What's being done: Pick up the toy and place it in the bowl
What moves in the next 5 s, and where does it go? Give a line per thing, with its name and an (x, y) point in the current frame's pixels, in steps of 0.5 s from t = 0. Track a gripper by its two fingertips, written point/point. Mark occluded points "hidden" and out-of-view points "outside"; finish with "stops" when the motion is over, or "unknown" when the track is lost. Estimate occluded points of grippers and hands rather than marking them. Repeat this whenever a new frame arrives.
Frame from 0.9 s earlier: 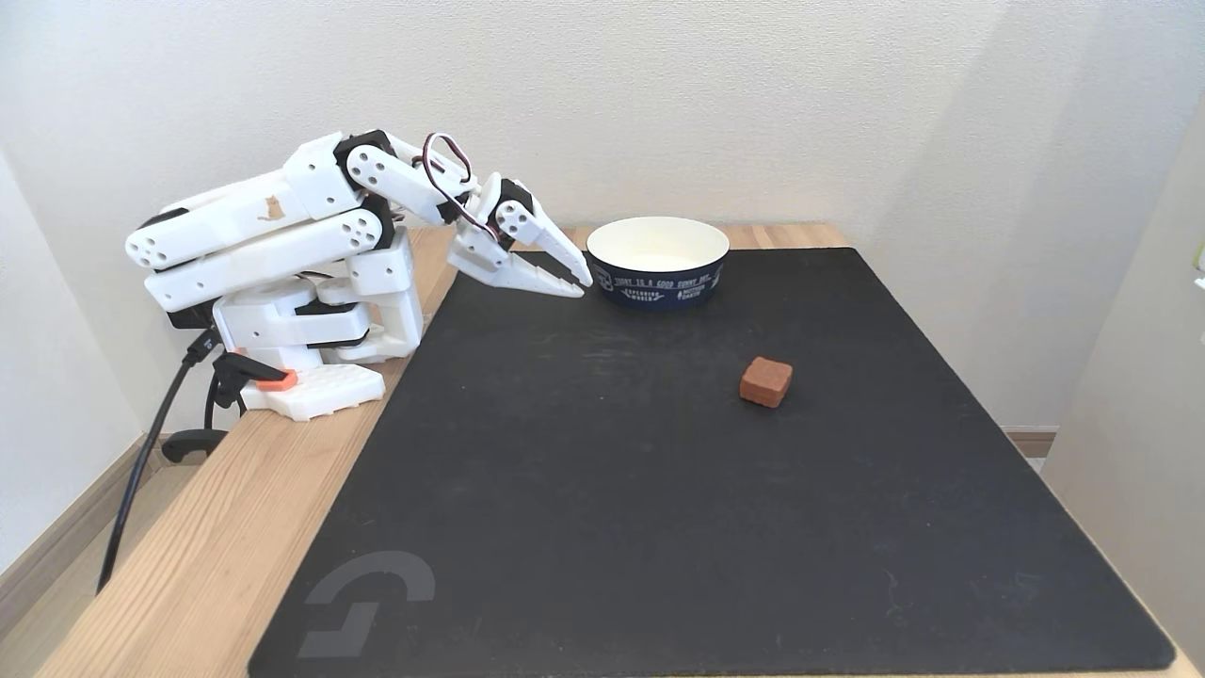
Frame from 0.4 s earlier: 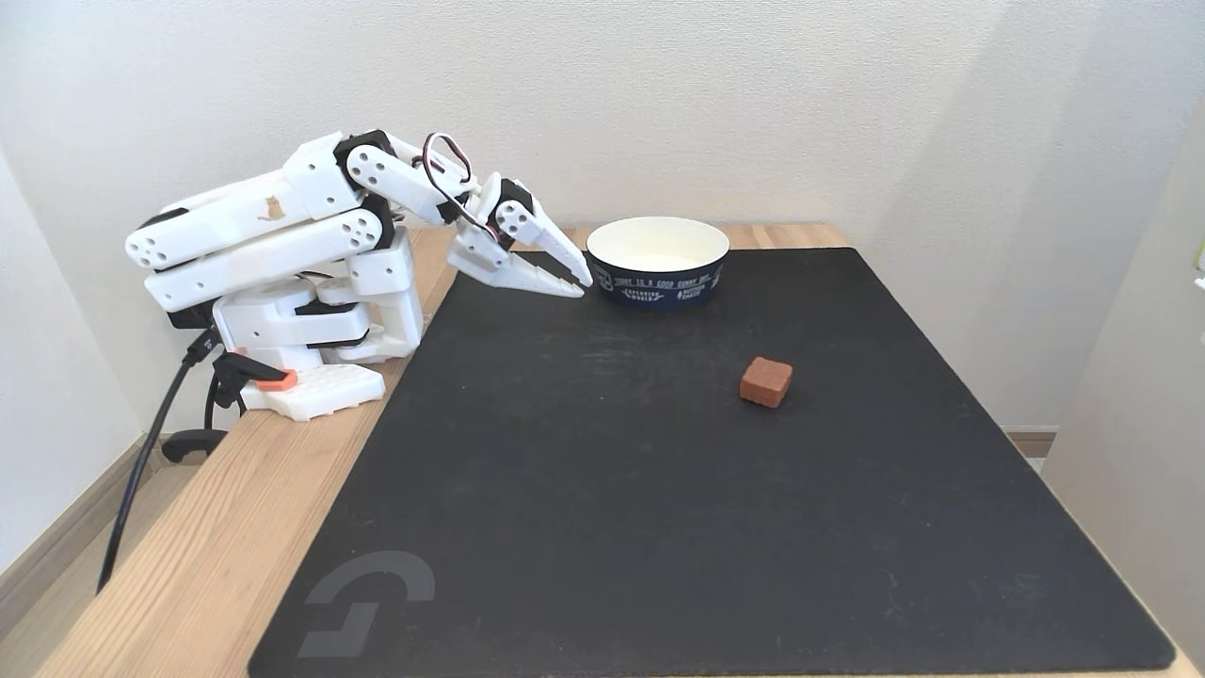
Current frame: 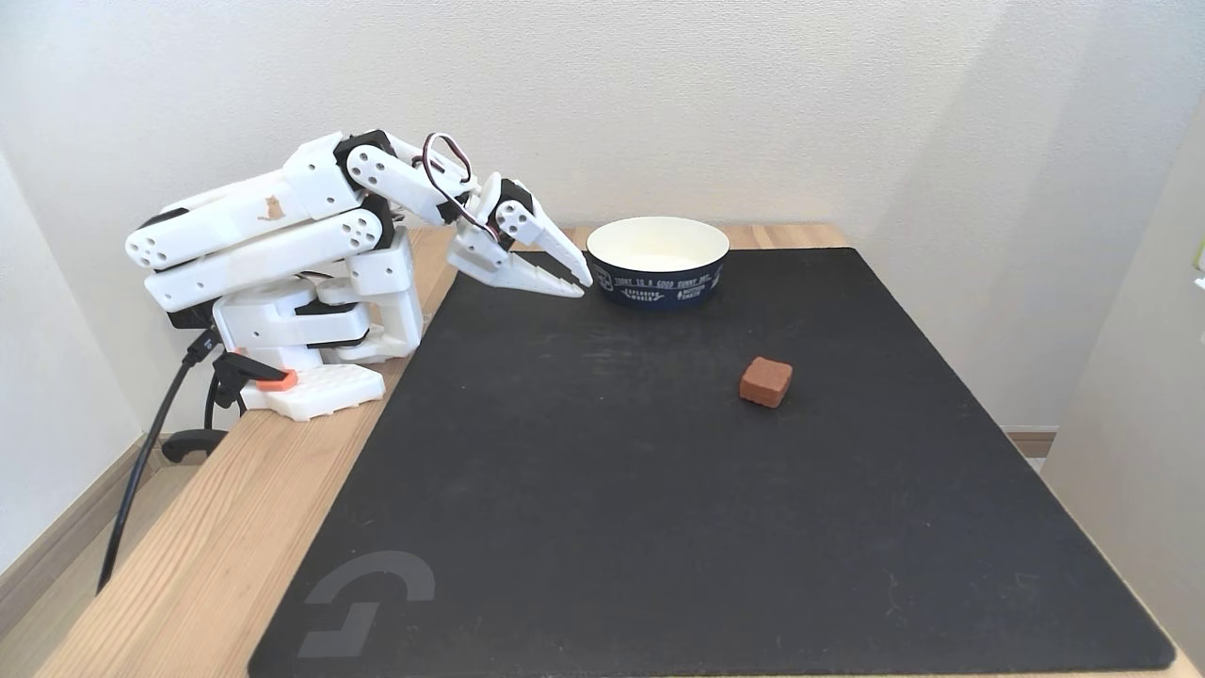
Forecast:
small brown block: (766, 382) (766, 382) (766, 382) (766, 382) (766, 382) (766, 382) (766, 382) (766, 382) (766, 382) (761, 358) (734, 234)
white robot gripper: (582, 294)/(589, 284) (582, 294)/(589, 284) (582, 294)/(627, 224) (614, 296)/(682, 248) (647, 297)/(737, 272) (673, 323)/(769, 314) (698, 355)/(797, 360) (722, 382)/(823, 399) (737, 384)/(827, 399) (742, 361)/(793, 371) (715, 244)/(764, 239)

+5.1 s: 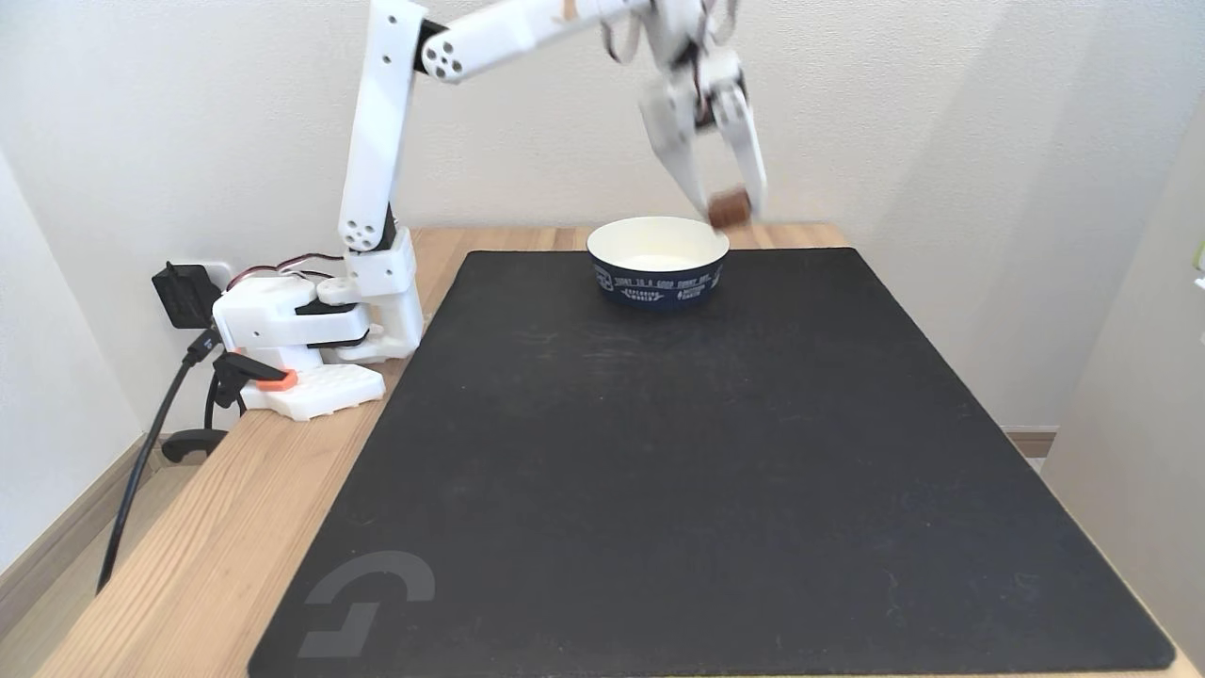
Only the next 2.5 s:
small brown block: (729, 209) (650, 235) (653, 273) stops
white robot gripper: (710, 220)/(759, 213) (627, 218)/(683, 205) (663, 228)/(747, 190) (600, 291)/(622, 278) (584, 302)/(592, 294) (580, 300)/(586, 293)

